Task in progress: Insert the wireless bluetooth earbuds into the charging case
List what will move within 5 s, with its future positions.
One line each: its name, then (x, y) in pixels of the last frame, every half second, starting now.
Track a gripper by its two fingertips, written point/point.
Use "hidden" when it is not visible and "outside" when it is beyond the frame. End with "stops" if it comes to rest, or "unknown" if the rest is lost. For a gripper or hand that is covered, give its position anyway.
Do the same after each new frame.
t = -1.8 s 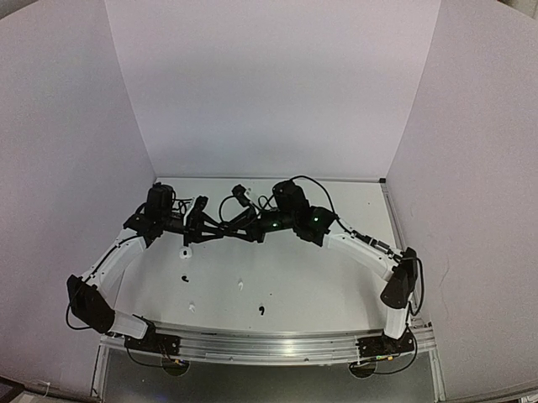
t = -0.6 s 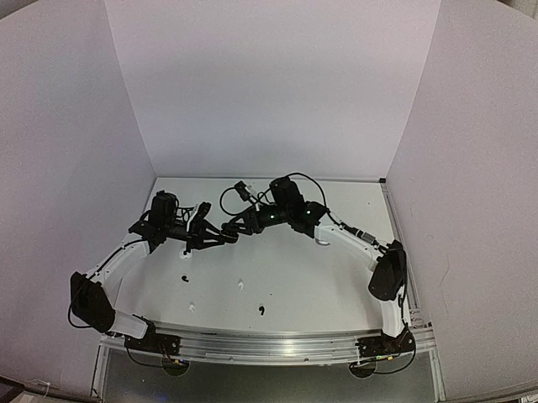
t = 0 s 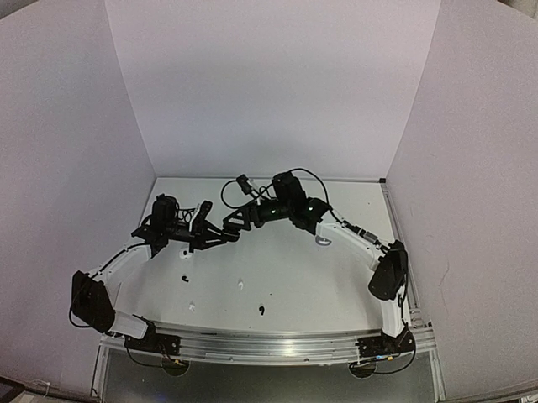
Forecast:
black charging case: (231, 233) (224, 236) (214, 246) stops
left gripper: (230, 234)/(229, 242) (224, 239)/(224, 246) (214, 250)/(215, 256) (212, 252)/(214, 258) (211, 253)/(214, 259) (211, 253)/(214, 259) (212, 253)/(214, 259) (213, 254)/(214, 260) (211, 250)/(212, 257) stops
right gripper: (224, 220)/(224, 224) (260, 227)/(262, 231) (254, 292)/(259, 297) (253, 302)/(262, 303) (255, 309)/(264, 308) (260, 310)/(266, 309) (255, 287)/(258, 288) (241, 245)/(243, 249) (217, 237)/(218, 241) (209, 238)/(210, 242) (209, 240)/(209, 243)

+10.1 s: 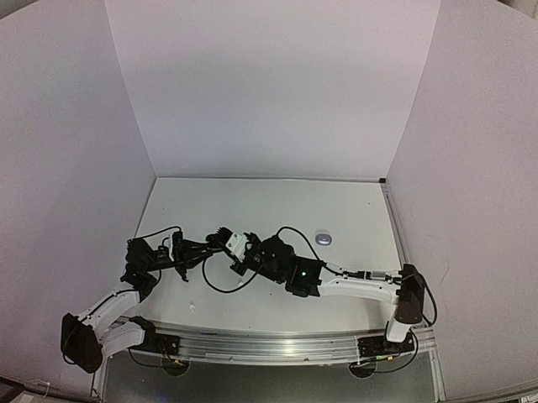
black charging case: (215, 243) (214, 242) (213, 240) (212, 238) (211, 237) (211, 237) (211, 237) (210, 236) (204, 229) (194, 219) (180, 213)
left gripper: (214, 245)/(215, 253) (213, 244)/(215, 252) (211, 242)/(214, 250) (211, 241)/(213, 249) (210, 240)/(212, 248) (210, 239)/(212, 247) (210, 239)/(212, 247) (209, 239)/(211, 246) (203, 232)/(206, 239) (192, 223)/(198, 229) (177, 219)/(185, 223)
right gripper: (212, 240)/(213, 243) (213, 239)/(214, 243) (213, 237)/(214, 241) (214, 237)/(215, 240) (214, 236)/(215, 240) (213, 236)/(214, 240) (213, 235)/(212, 242) (213, 231)/(208, 247) (212, 225)/(208, 240) (211, 219)/(212, 227) (200, 247)/(202, 254)

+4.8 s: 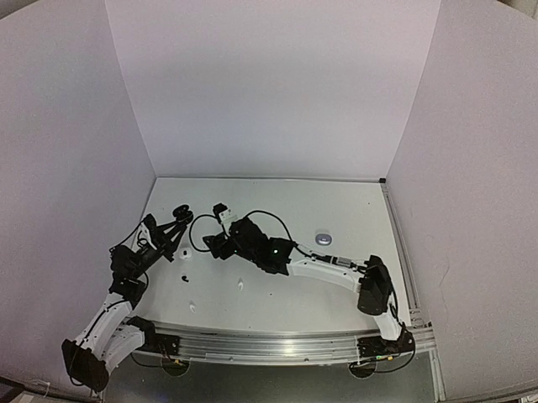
black charging case: (183, 214) (172, 211) stops
left gripper: (181, 219)/(188, 223) (170, 217)/(178, 221) stops
right gripper: (203, 238)/(207, 245) (193, 266)/(192, 273) (187, 282)/(184, 288) (186, 280)/(183, 287) (186, 280)/(182, 286) stops

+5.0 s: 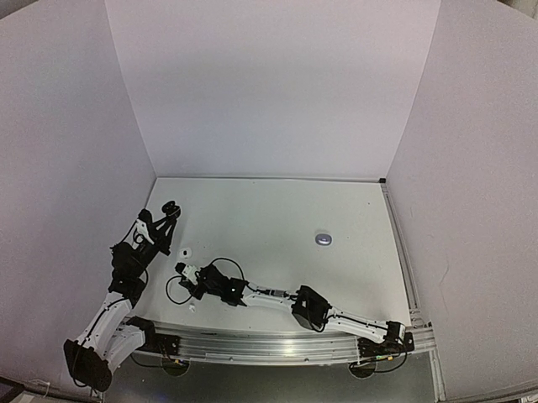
right gripper: (183, 279)/(179, 284) (199, 272)/(194, 278) (213, 266)/(208, 273) (200, 273)/(194, 280) (187, 279)/(181, 286) (185, 281)/(180, 287) (184, 283)/(181, 286) (194, 281)/(192, 283) (212, 277)/(211, 280) (219, 294)/(217, 298) (254, 306)/(254, 309)

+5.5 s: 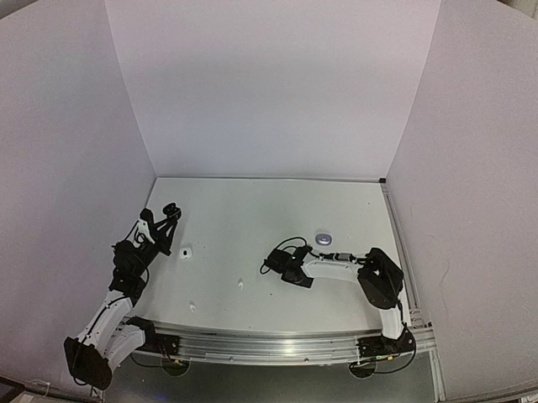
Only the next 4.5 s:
right gripper: (292, 278)/(292, 281) (297, 280)/(297, 284) (296, 277)/(303, 278) (294, 282)/(305, 281) (296, 282)/(303, 281) (288, 271)/(291, 271) (250, 231)/(252, 233) (214, 201)/(214, 204) (193, 205)/(194, 208) (176, 208)/(177, 212)

